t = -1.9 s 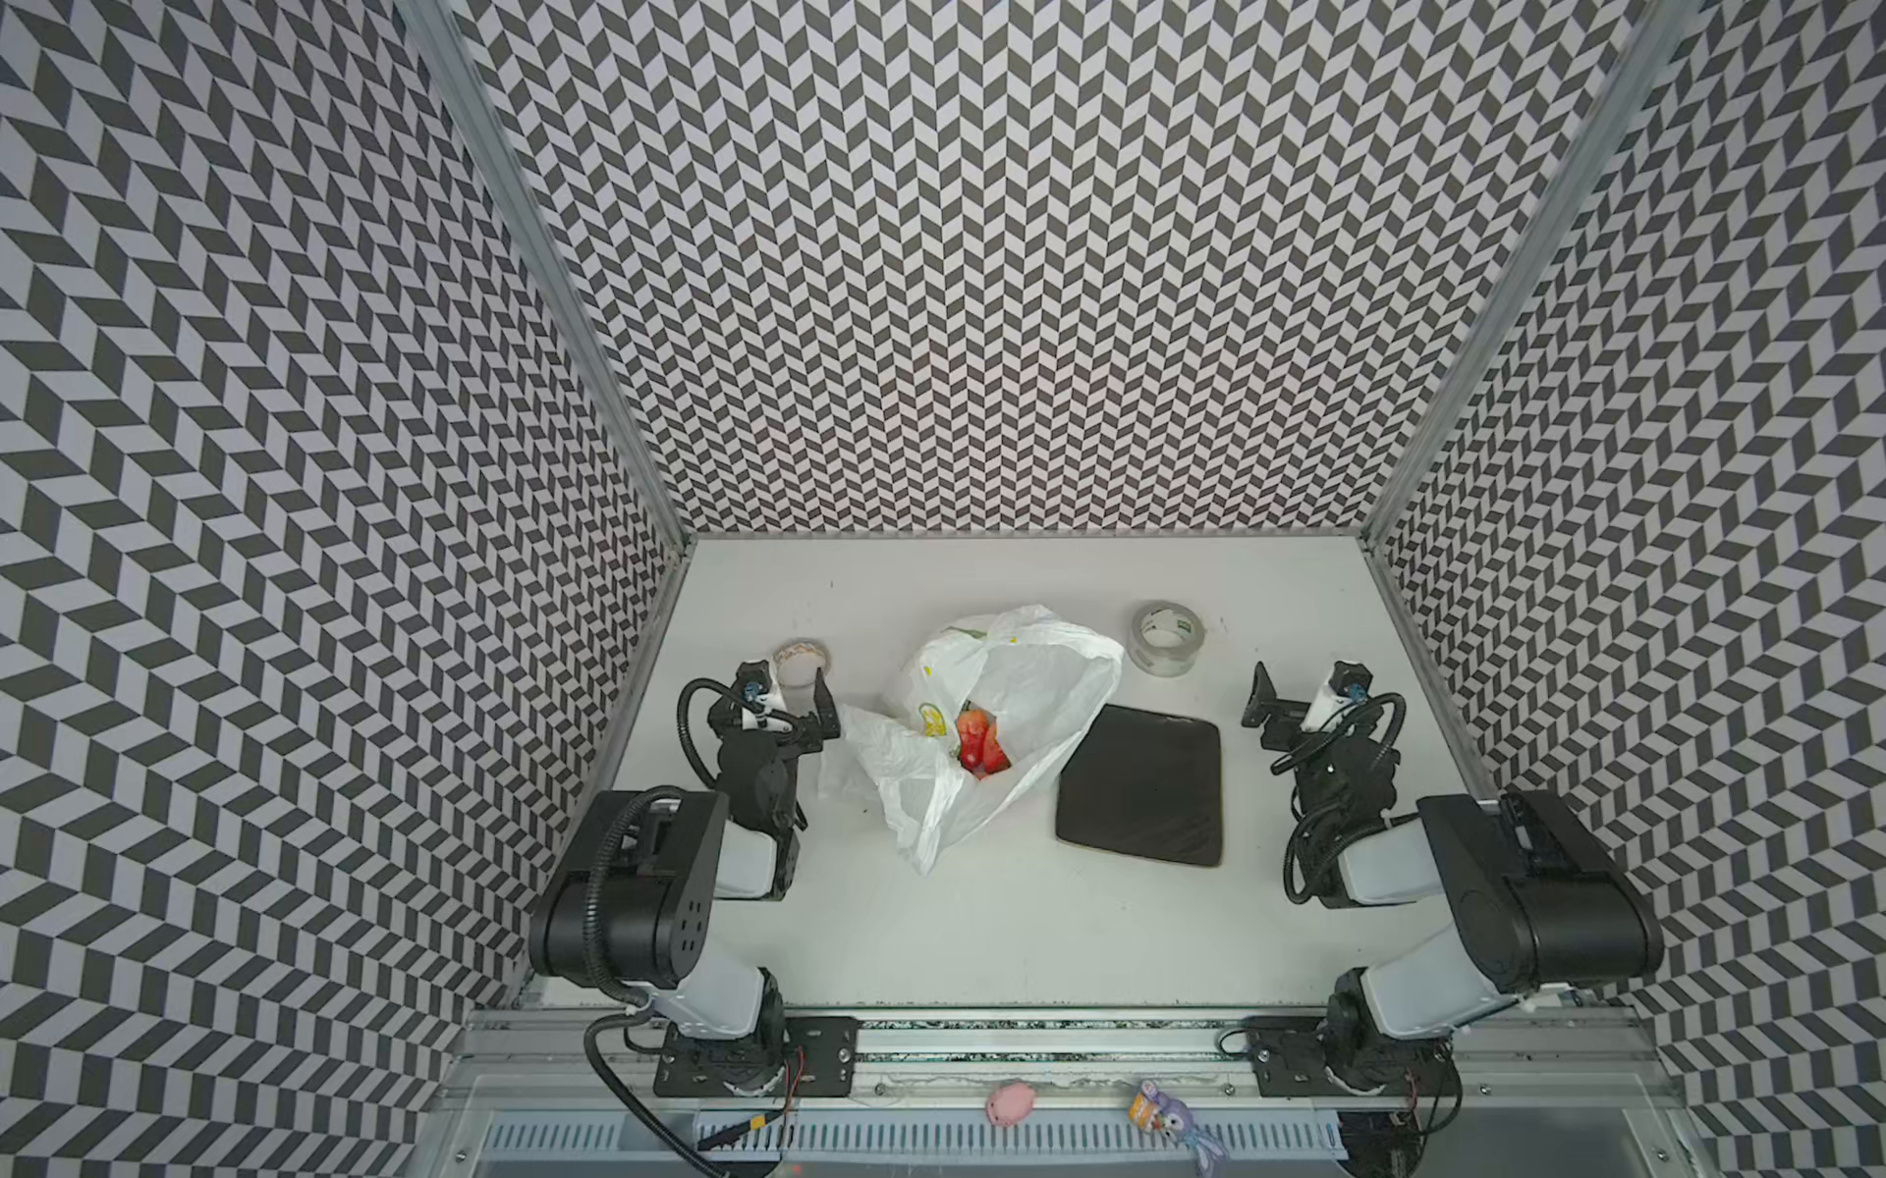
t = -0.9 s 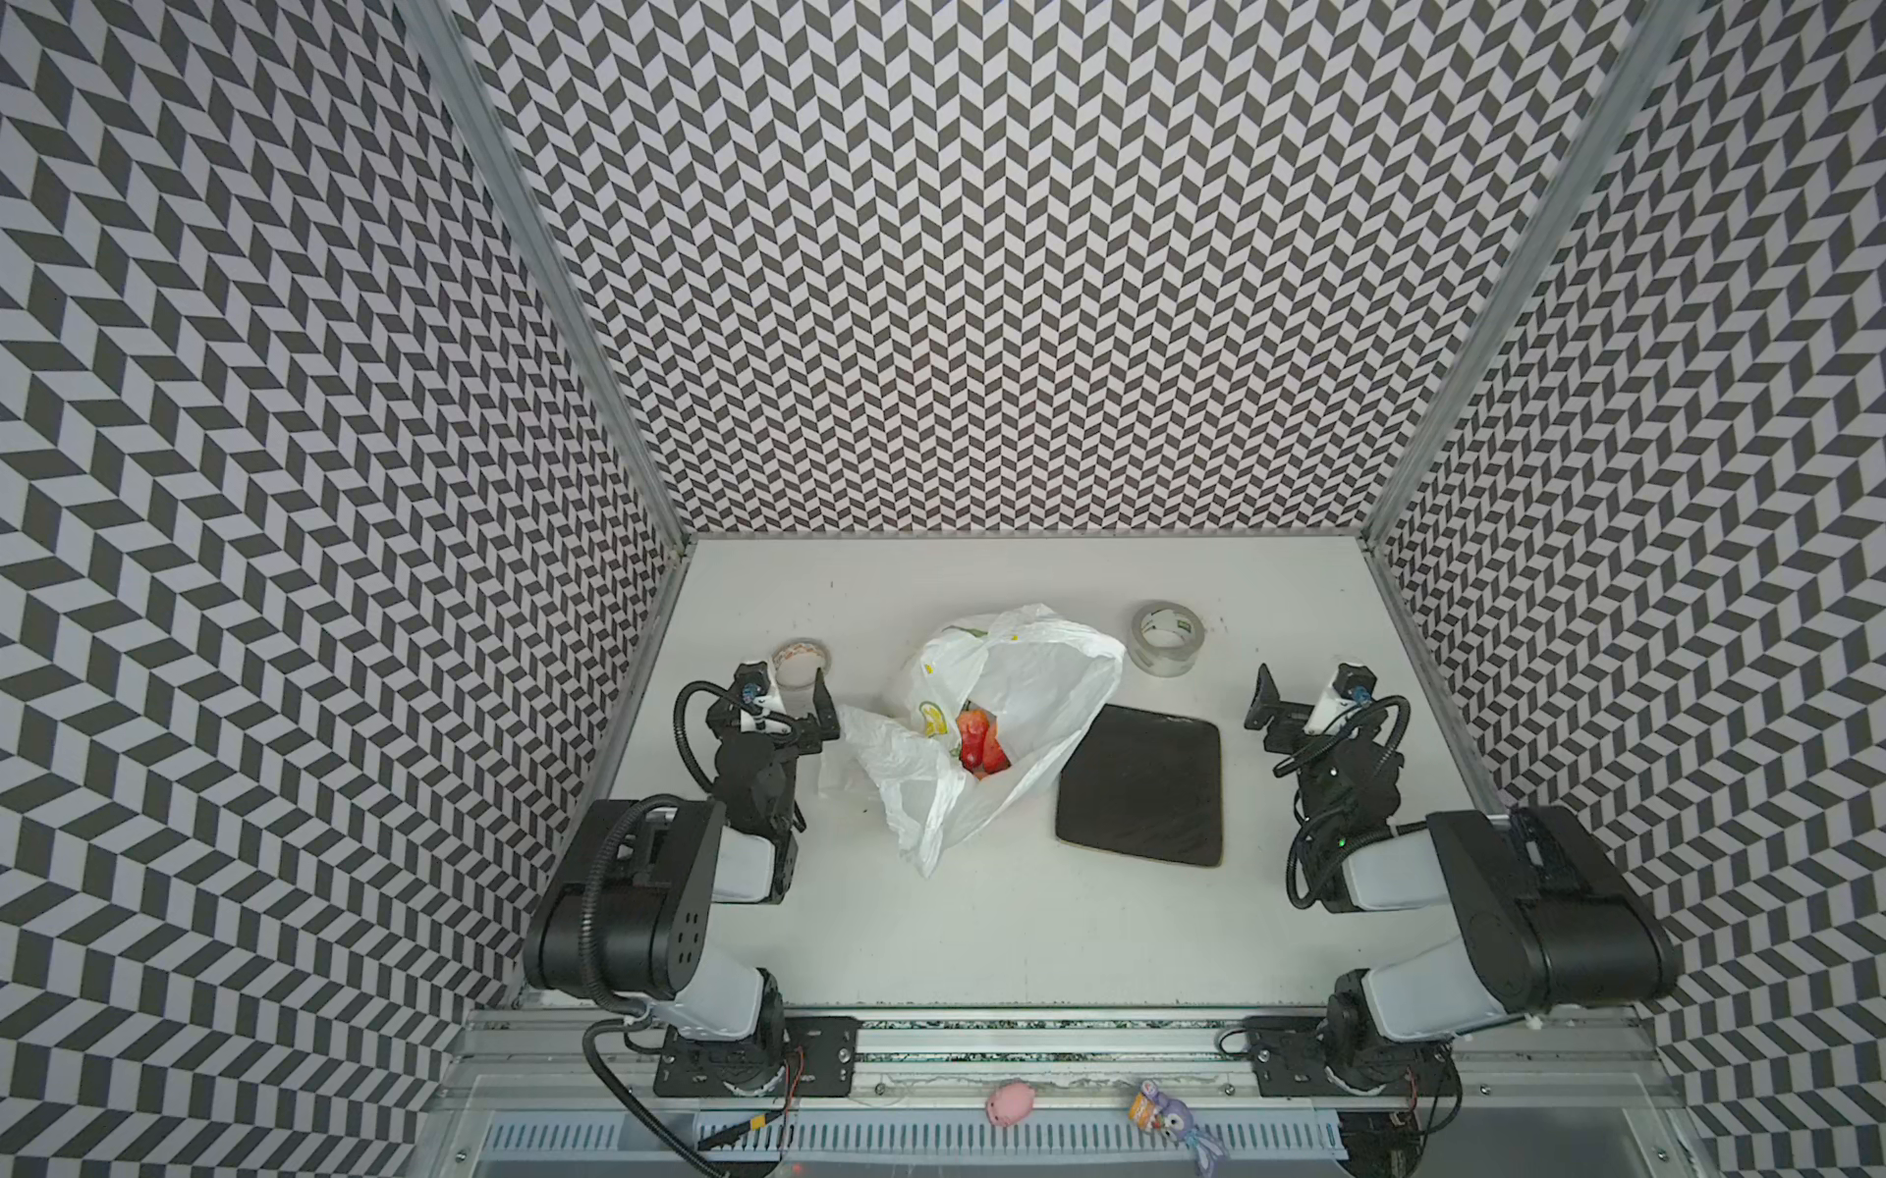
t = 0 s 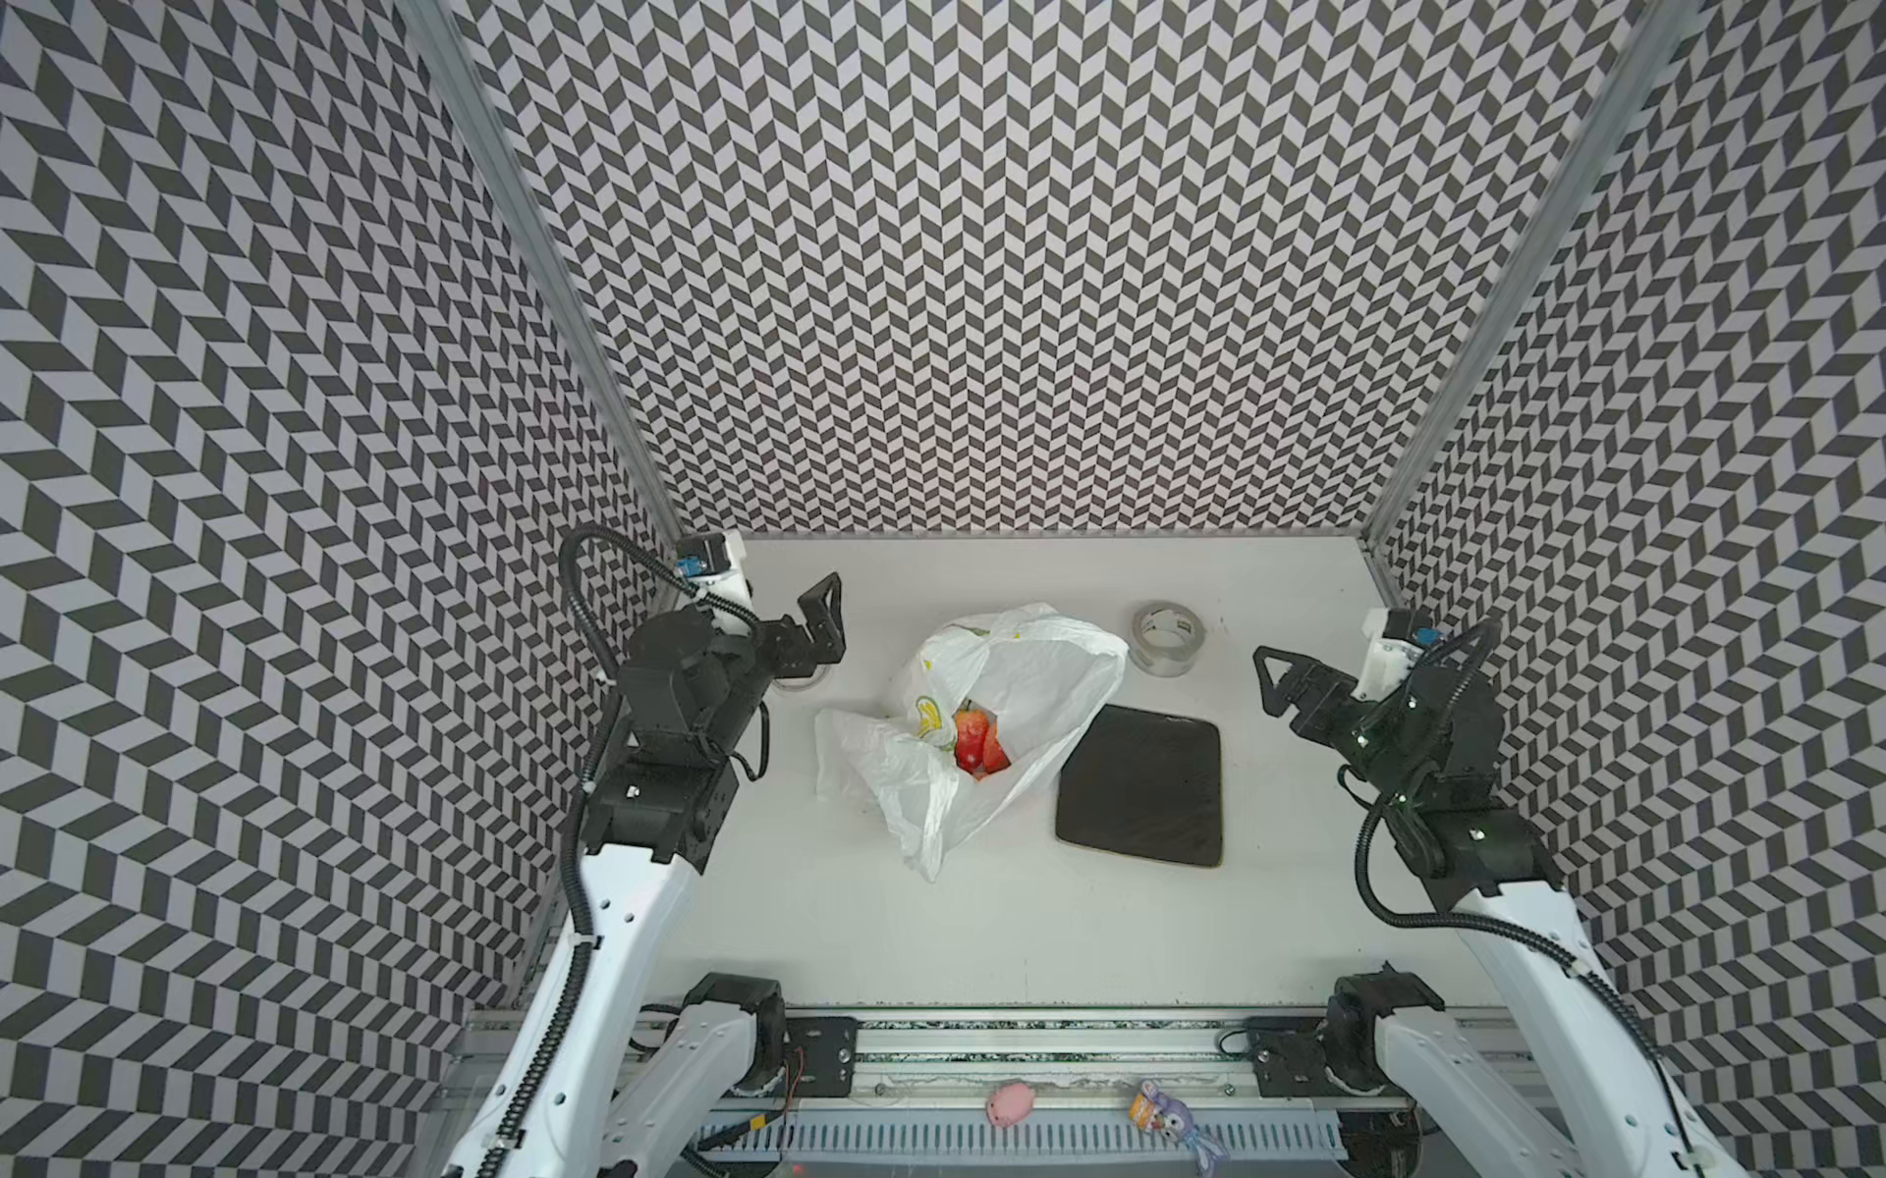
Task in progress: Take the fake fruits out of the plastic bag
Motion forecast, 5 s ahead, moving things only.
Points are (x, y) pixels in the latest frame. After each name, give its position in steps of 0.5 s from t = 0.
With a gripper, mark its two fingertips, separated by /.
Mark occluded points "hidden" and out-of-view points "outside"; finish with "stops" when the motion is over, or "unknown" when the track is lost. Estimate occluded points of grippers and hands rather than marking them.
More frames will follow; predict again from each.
white plastic bag: (975, 724) (975, 724) (975, 724) (977, 692) (981, 638) (995, 633) (1013, 641) (1013, 655) (1009, 672) (1005, 689) (1016, 691)
fake strawberry with green leaves: (984, 754) (984, 754) (984, 754) hidden hidden hidden (1017, 698) (1009, 699) (1000, 700) stops
red fake strawberry: (975, 724) (975, 724) (975, 724) hidden hidden hidden (999, 654) stops
left gripper: (760, 586)/(837, 574) (893, 627)/(937, 651) (912, 726)/(946, 750) (914, 691)/(935, 711) (904, 567)/(912, 580) (919, 598)/(925, 609) (942, 669)/(947, 678) (943, 695)/(949, 704) (940, 710)/(946, 719) (937, 724)/(943, 733) (937, 737)/(943, 746)
right gripper: (1258, 648)/(1311, 680) (1129, 660)/(1188, 633) (1093, 670)/(1139, 646) (1074, 609)/(1104, 590) (1066, 499)/(1078, 489) (1083, 519)/(1092, 511) (1106, 573)/(1115, 564) (1085, 637)/(1100, 620) (1052, 704)/(1074, 677) (1020, 772)/(1049, 733) (1007, 768)/(1034, 728)

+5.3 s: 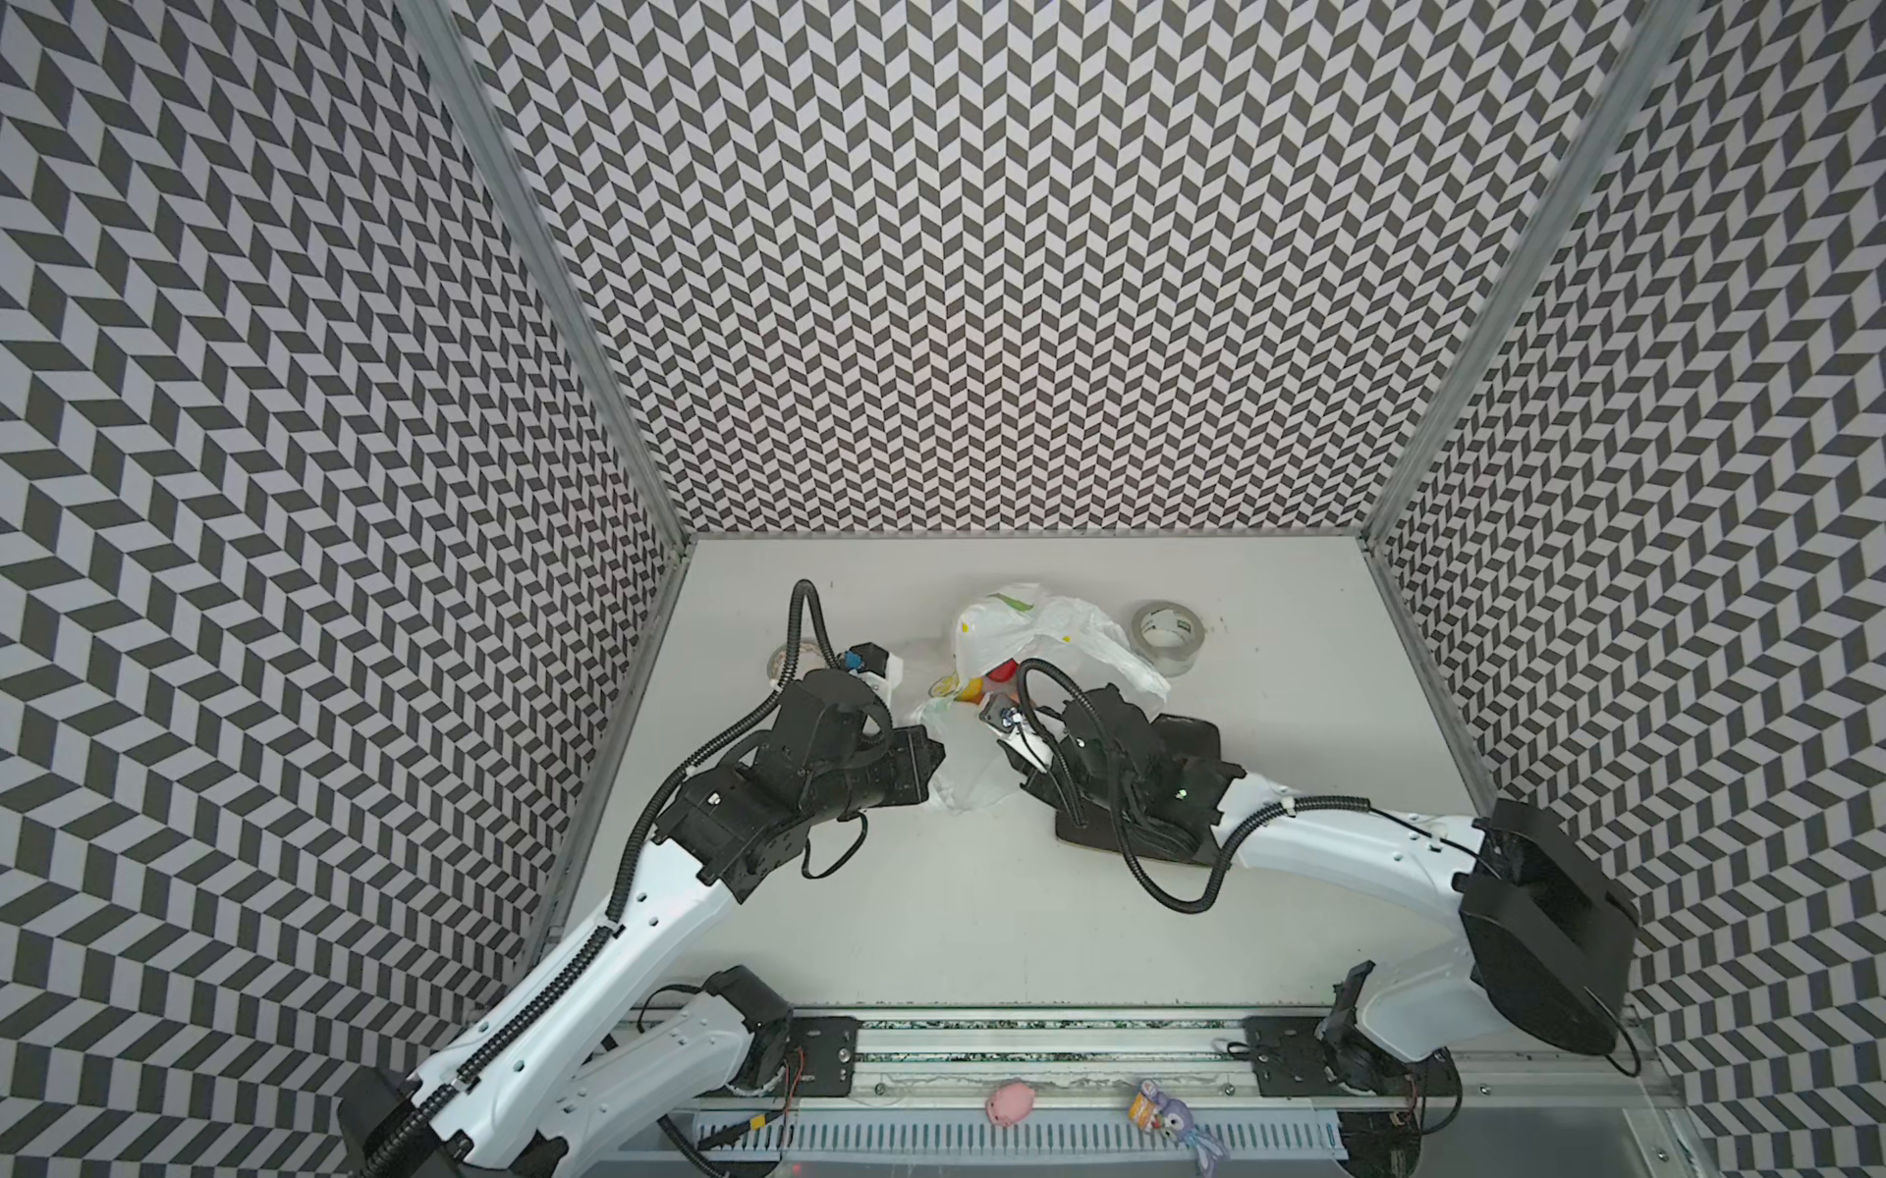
fake strawberry with green leaves: (996, 707) (996, 704) (991, 712) (985, 720) (988, 723) (990, 719) (998, 725) (1005, 730) (997, 733) (980, 740) (976, 743)
left gripper: (937, 745)/(943, 754) (940, 742)/(946, 751) (935, 766)/(939, 775) (929, 790)/(933, 799) (934, 809)/(940, 818) (939, 812)/(945, 821) (935, 808)/(941, 817) (934, 788)/(939, 797) (940, 746)/(944, 755) (935, 720)/(944, 732) (924, 700)/(944, 720)
right gripper: (999, 766)/(1025, 724) (975, 742)/(1008, 710) (981, 726)/(1012, 695) (986, 710)/(1016, 680) (991, 704)/(1021, 676) (989, 706)/(1018, 680) (1001, 711)/(1029, 686) (1008, 721)/(1036, 697) (992, 740)/(1024, 714) (989, 759)/(1017, 728) (999, 757)/(1025, 730)

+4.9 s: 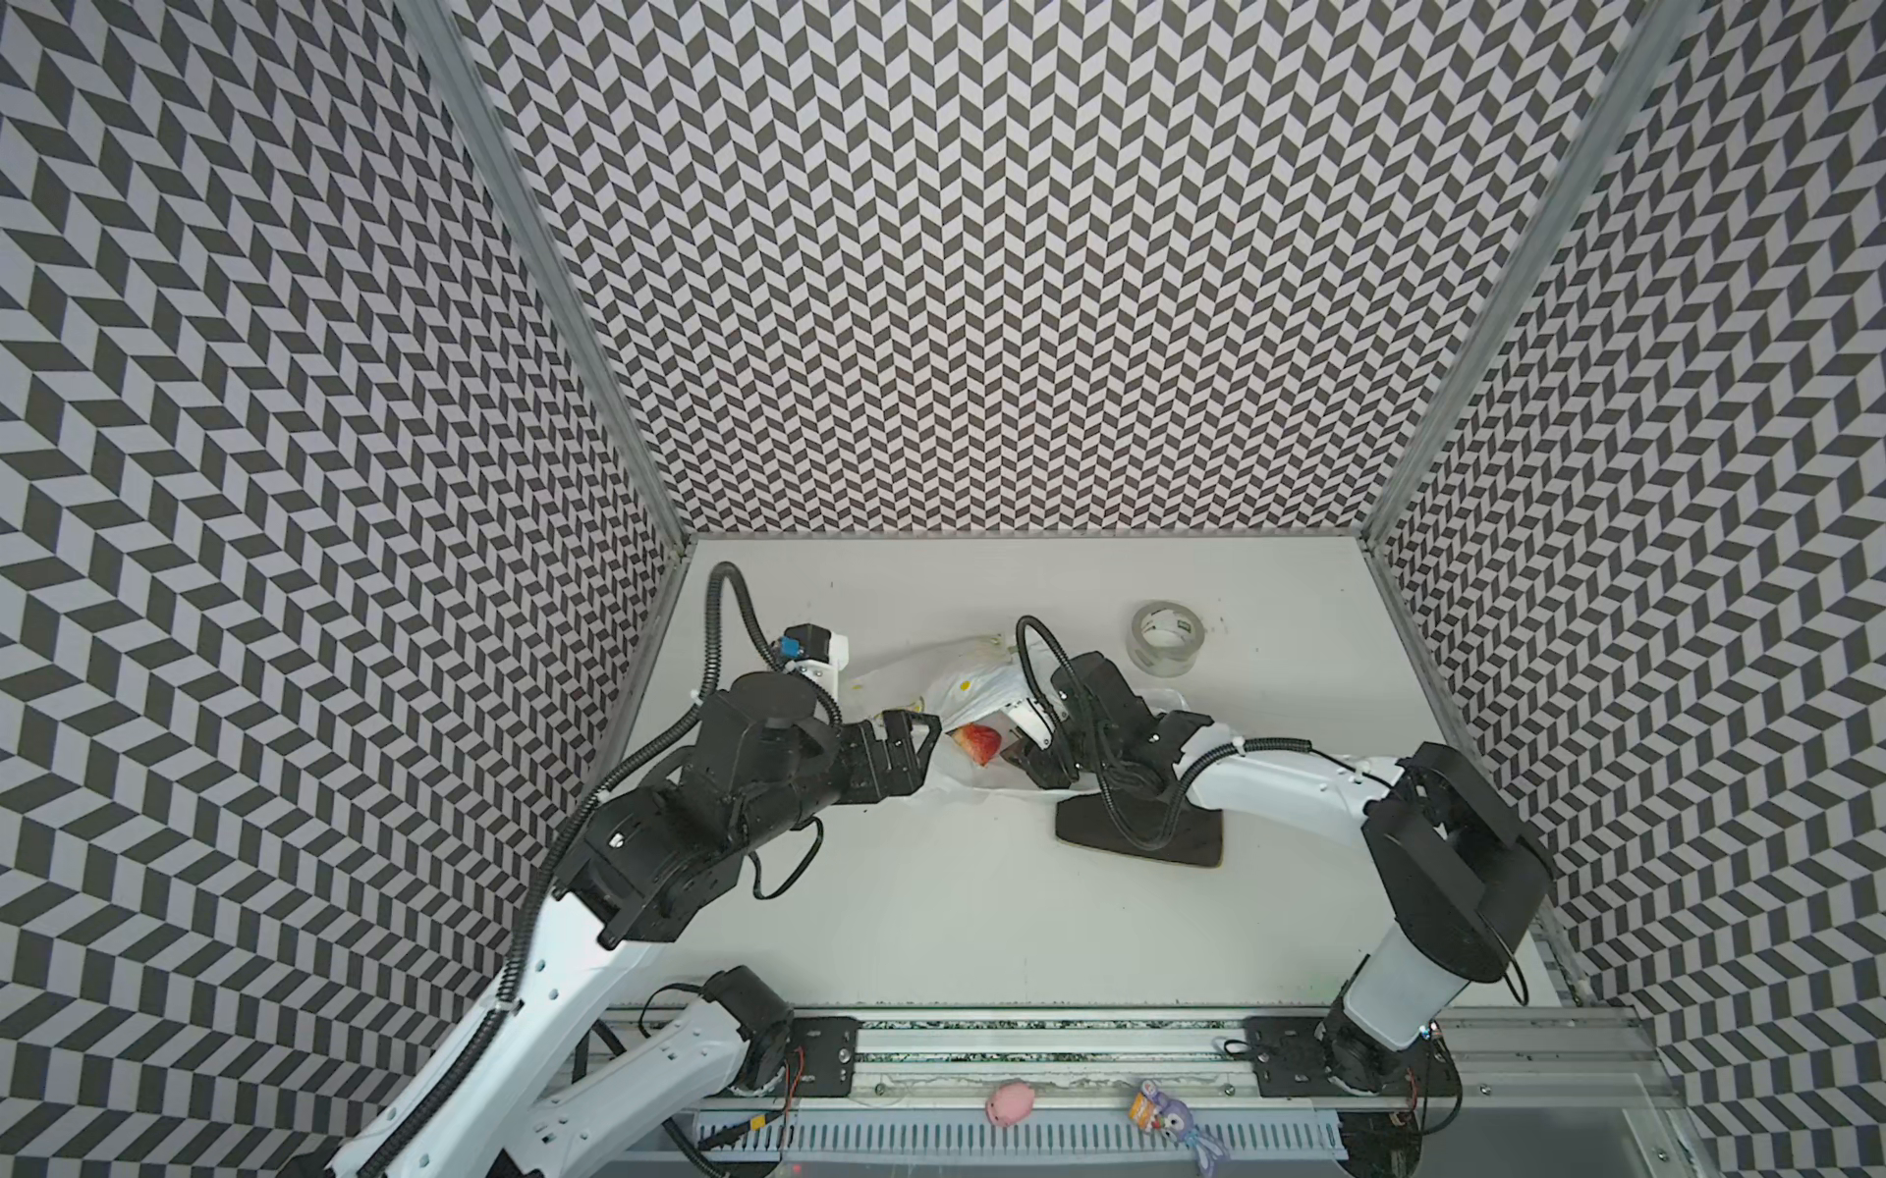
small fake peach: hidden hidden hidden hidden hidden (1072, 747) (1168, 716) hidden hidden hidden hidden
left gripper: (922, 710)/(940, 730) (932, 661)/(962, 676) (954, 689)/(991, 707) (956, 695)/(982, 709) (967, 676)/(974, 683) (958, 663)/(964, 672) (950, 665)/(956, 674) (942, 673)/(948, 681) stops
right gripper: (999, 757)/(1025, 730) (999, 757)/(1025, 730) (998, 757)/(1024, 732) (996, 760)/(1022, 737) (1002, 768)/(1025, 746) (1045, 756)/(1069, 733) (1139, 710)/(1165, 689) (1212, 760)/(1227, 734) (1173, 803)/(1189, 777) (1148, 816)/(1168, 787) (1155, 798)/(1178, 762)

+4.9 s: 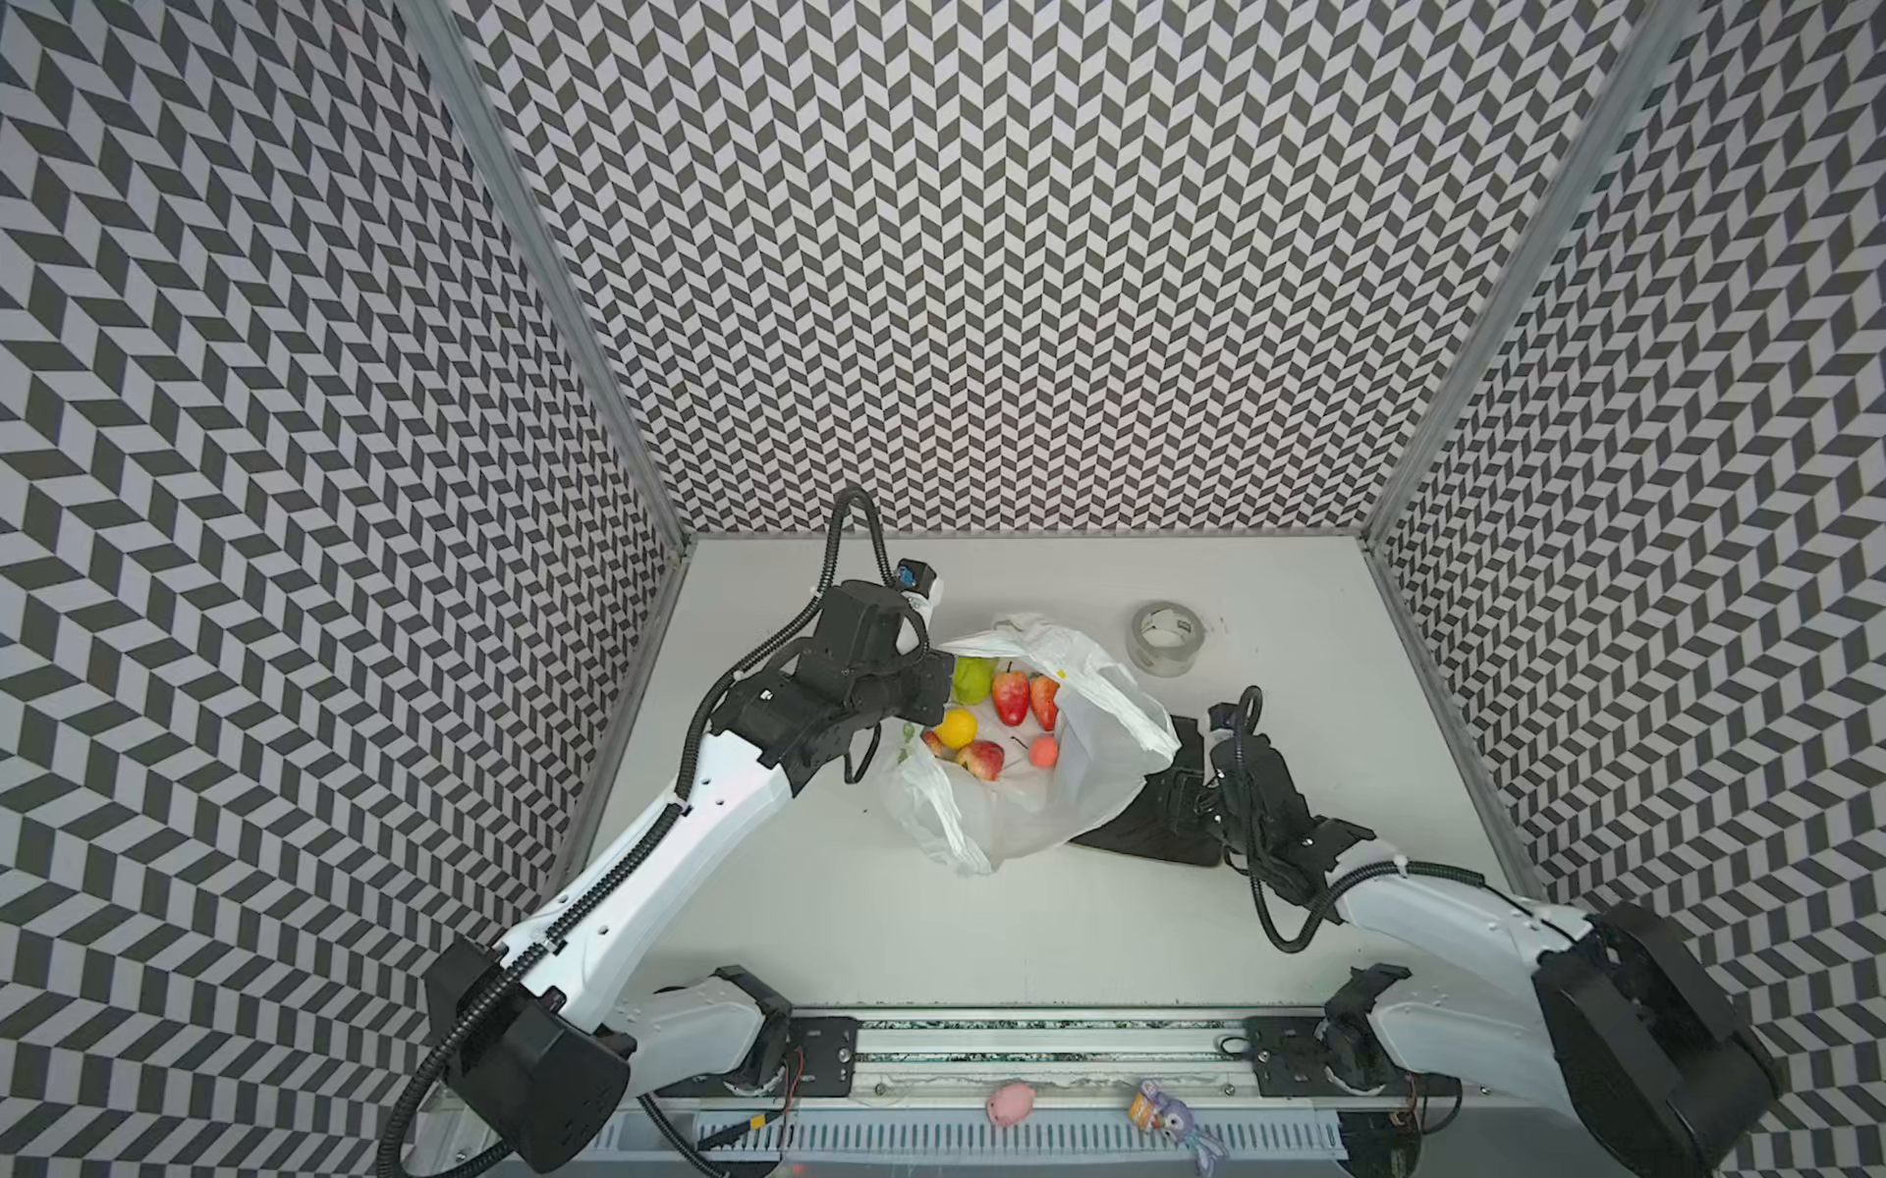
fake strawberry with green leaves: (981, 760) (981, 760) (981, 760) (981, 760) (978, 760) (969, 760) (964, 760) (974, 763) (997, 767) (1035, 777) (1157, 733)
right gripper: (1140, 816)/(1170, 780) (1214, 727)/(1211, 686) (1052, 748)/(1079, 716) (993, 783)/(1020, 748) (970, 775)/(996, 742) (963, 779)/(984, 742) (959, 776)/(977, 744) (967, 778)/(985, 749) (985, 782)/(1006, 753) (1019, 797)/(1045, 764) (1132, 746)/(1171, 724)

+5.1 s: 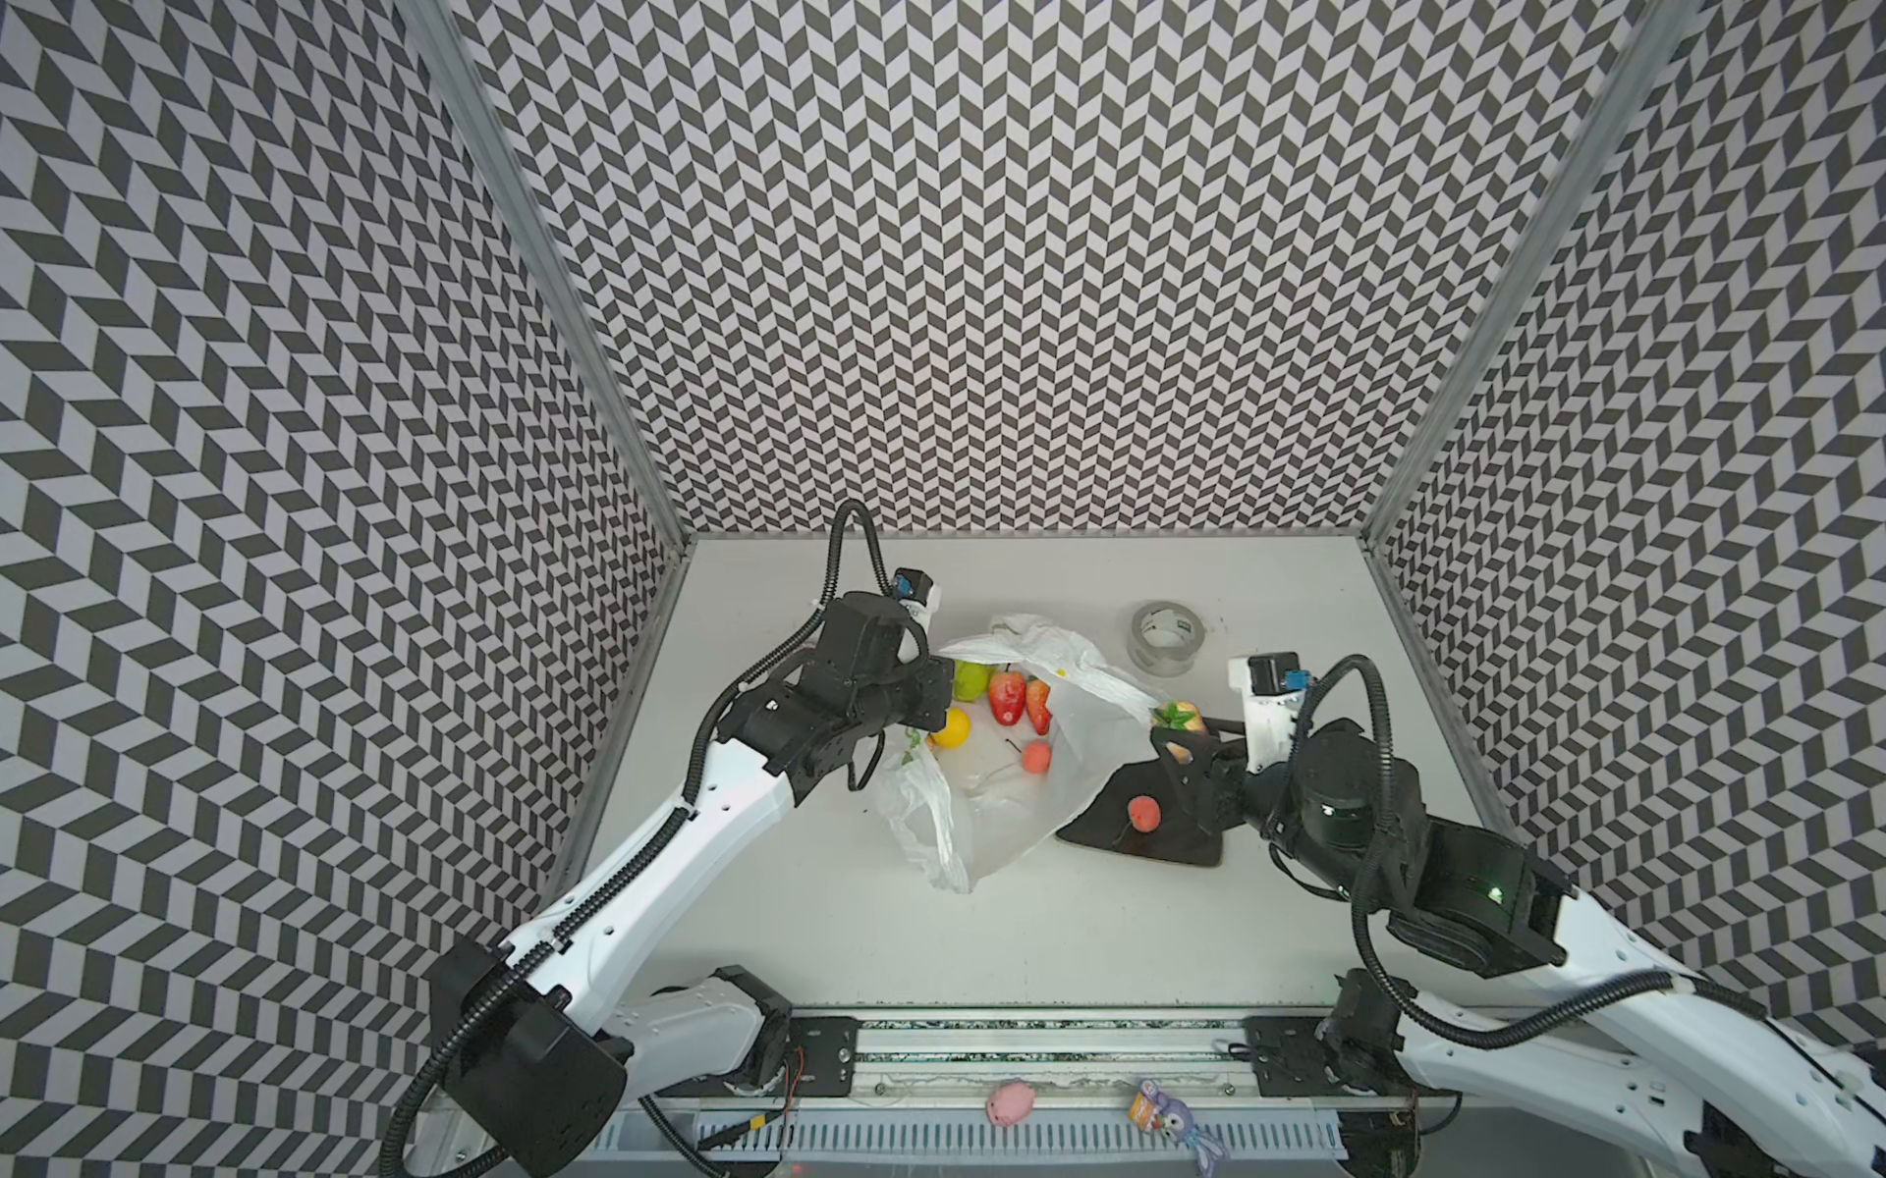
fake strawberry with green leaves: (1182, 724) (1226, 733) hidden hidden hidden hidden hidden hidden hidden hidden hidden
right gripper: (1155, 736)/(1196, 716) (1214, 751)/(1235, 722) (1144, 764)/(1165, 737) (1128, 766)/(1155, 734) (1113, 766)/(1145, 730) (1089, 766)/(1119, 728) (1023, 783)/(1052, 745) (995, 790)/(1023, 753) (1004, 785)/(1032, 750) (1008, 758)/(1038, 732) (1003, 761)/(1031, 737)

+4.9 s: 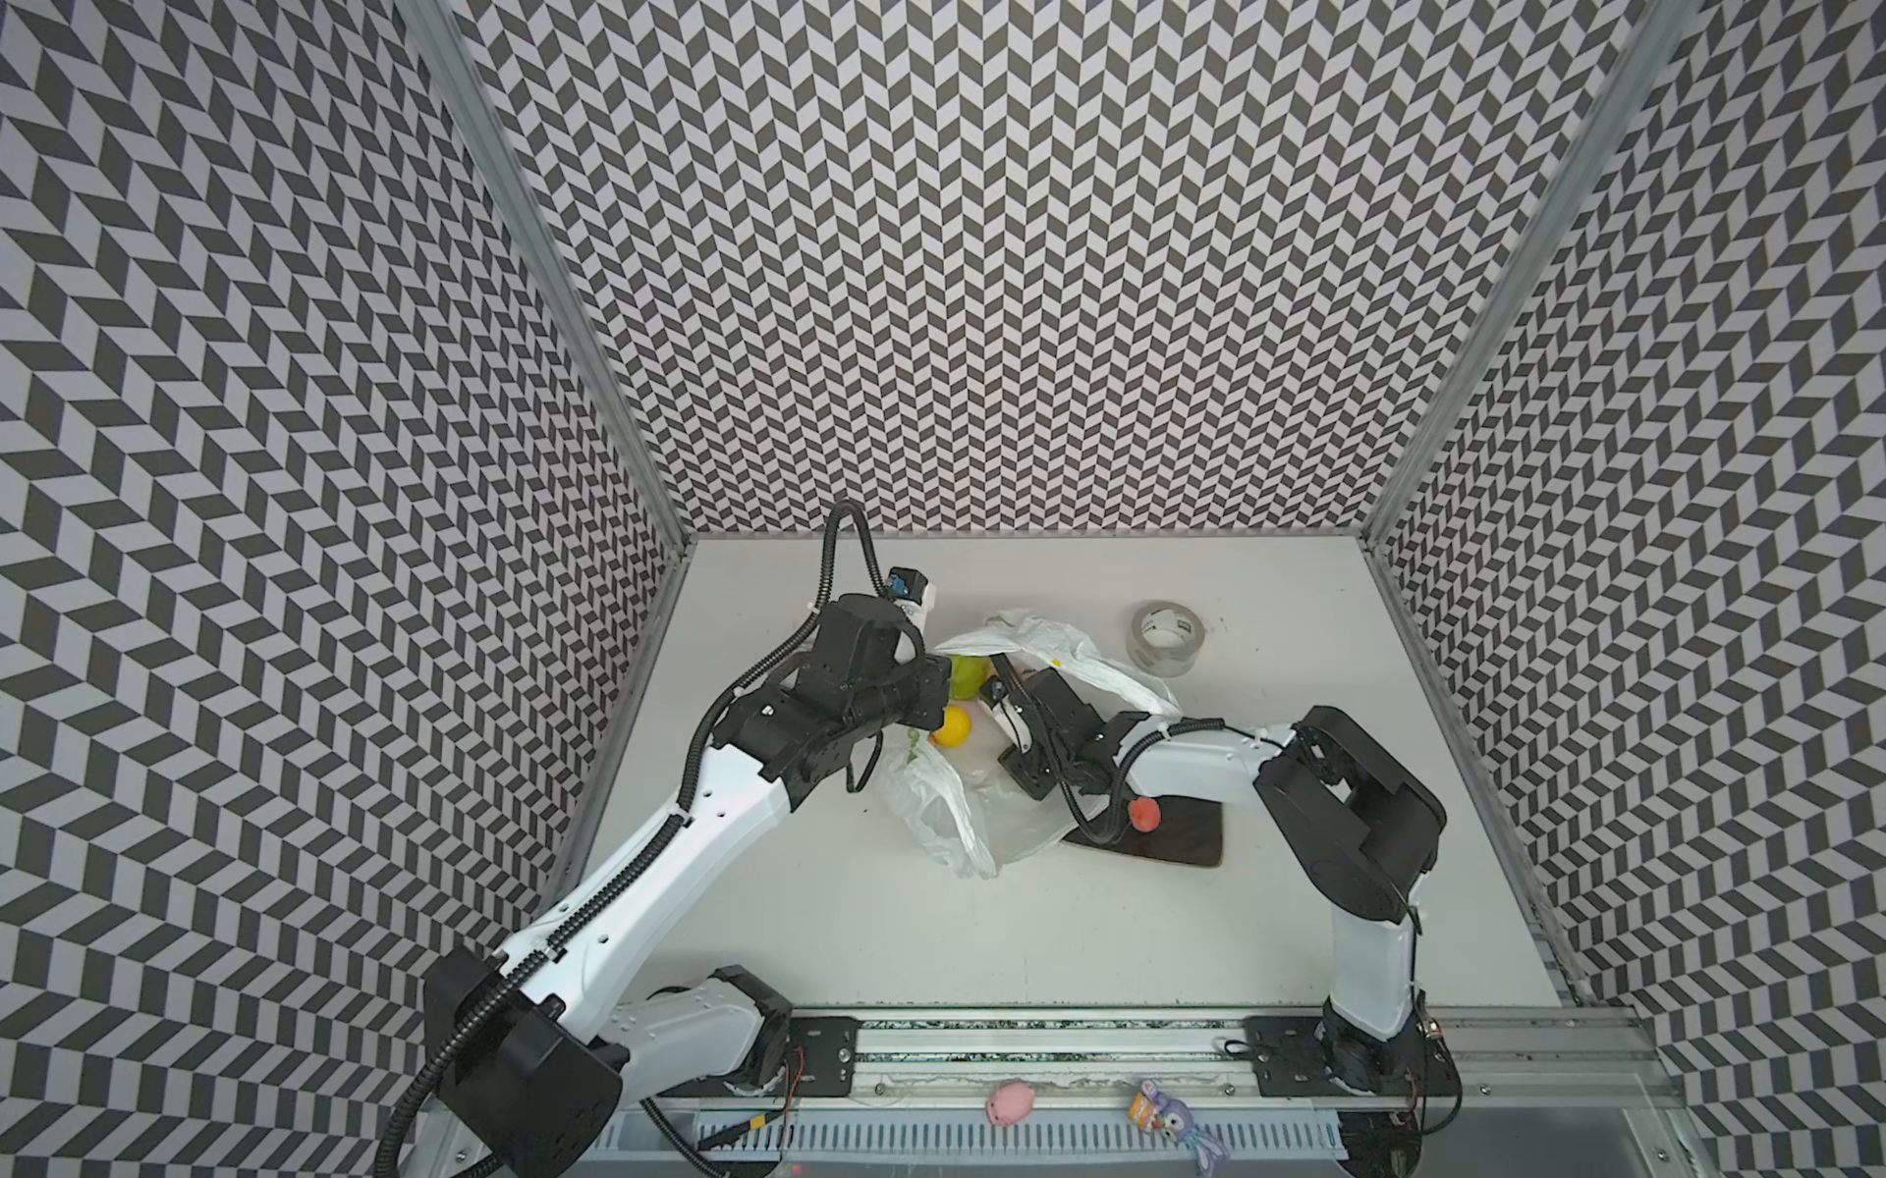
small fake peach with stem: hidden hidden hidden (1043, 789) (1135, 766) (1206, 735) (1208, 727) hidden hidden (1173, 763) (1173, 763)
right gripper: (1002, 760)/(1031, 736) (1005, 765)/(1028, 742) (1005, 786)/(1028, 763) (1020, 801)/(1046, 777) (1093, 772)/(1120, 742) (1184, 730)/(1208, 706) (1187, 747)/(1207, 721) (1169, 774)/(1188, 747) (1159, 765)/(1180, 733) (1156, 753)/(1176, 711) (1202, 732)/(1197, 683)

